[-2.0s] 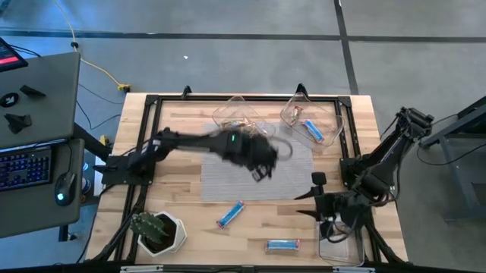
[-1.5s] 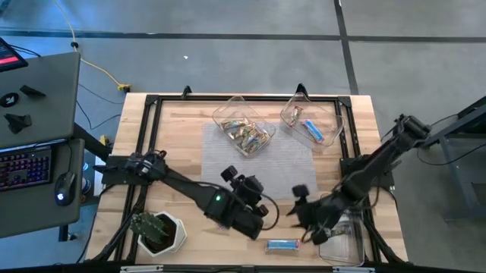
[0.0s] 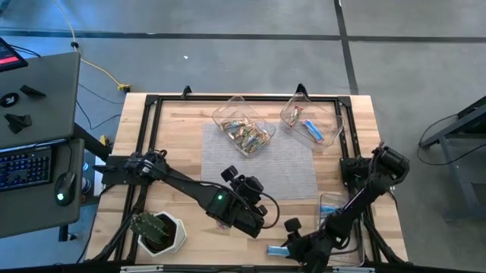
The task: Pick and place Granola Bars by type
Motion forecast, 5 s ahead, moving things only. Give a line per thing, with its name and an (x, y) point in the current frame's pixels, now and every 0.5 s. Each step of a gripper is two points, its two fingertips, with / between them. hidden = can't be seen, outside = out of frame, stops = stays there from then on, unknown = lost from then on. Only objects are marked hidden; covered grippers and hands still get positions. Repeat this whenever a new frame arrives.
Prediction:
blue granola bar: (284, 251) (283, 251) (286, 234) (294, 194) (306, 152) (318, 126) (313, 131) (310, 133) (307, 134) (304, 136) (303, 137)
robot's left gripper: (254, 177)/(259, 183) (254, 178)/(259, 184) (254, 177)/(259, 183) (254, 177)/(258, 183) (253, 176)/(258, 182) (257, 178)/(262, 184) (257, 180)/(262, 186) (258, 181)/(263, 187) (258, 184)/(262, 190) (258, 185)/(262, 191) (254, 205)/(258, 211)
robot's right gripper: (286, 257)/(282, 249) (285, 257)/(282, 248) (285, 254)/(282, 246) (281, 241)/(279, 236) (308, 151)/(310, 146) (314, 132)/(317, 129) (311, 131)/(314, 129) (308, 134)/(311, 132) (307, 131)/(310, 128) (304, 135)/(307, 131) (305, 133)/(309, 127)

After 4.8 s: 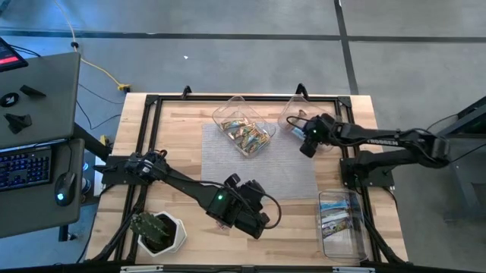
blue granola bar: (230, 215) hidden hidden hidden hidden (299, 190) (299, 185) (300, 183) (300, 176) (299, 156) (304, 142)
clear plastic container with assorted bars: (339, 226) (339, 226) (339, 226) (339, 226) (339, 226) (339, 226) (339, 226) (339, 226) (336, 222) (327, 210) (327, 210)
robot's left gripper: (256, 191)/(261, 197) (245, 221)/(249, 227) (231, 215)/(235, 219) (231, 210)/(234, 214) (254, 208)/(254, 208) (287, 199)/(287, 199) (288, 193)/(288, 193) (289, 191)/(290, 193) (289, 185)/(291, 188) (286, 168)/(288, 172) (281, 165)/(283, 168)
robot's right gripper: (304, 136)/(308, 130) (299, 133)/(302, 128) (293, 143)/(294, 137) (292, 173)/(289, 167) (292, 188)/(289, 181) (294, 194)/(291, 187) (294, 193)/(292, 188) (294, 192)/(293, 190) (291, 180)/(291, 178) (291, 154)/(292, 153) (311, 124)/(312, 123)

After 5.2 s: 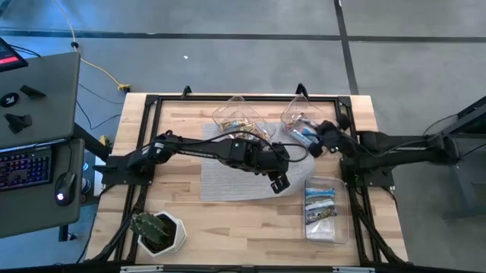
clear plastic container with assorted bars: (327, 210) (327, 210) (327, 213) (329, 222) (331, 229) stops
robot's left gripper: (282, 164)/(284, 168) (281, 171)/(283, 175) (278, 187)/(280, 191) (273, 197)/(275, 201) (266, 188)/(268, 192) (224, 149)/(227, 152) (199, 137)/(202, 140) (207, 130)/(209, 133) (212, 133)/(212, 137) (174, 130)/(174, 133) (180, 140)/(180, 144)
robot's right gripper: (313, 127)/(314, 126) (315, 127)/(319, 124) (305, 163)/(306, 159) (317, 186)/(317, 186) (312, 178)/(312, 177) (324, 157)/(324, 157) (337, 134)/(337, 134) (324, 146)/(324, 146) (319, 152)/(319, 152) (321, 150)/(321, 150) (321, 161)/(321, 161)

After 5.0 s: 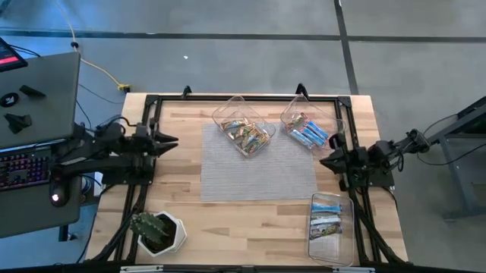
robot's left gripper: (180, 140)/(180, 144) (190, 146)/(190, 150) (194, 154)/(193, 158) stops
robot's right gripper: (321, 161)/(321, 161) (317, 160)/(317, 160) (312, 152)/(312, 152) stops

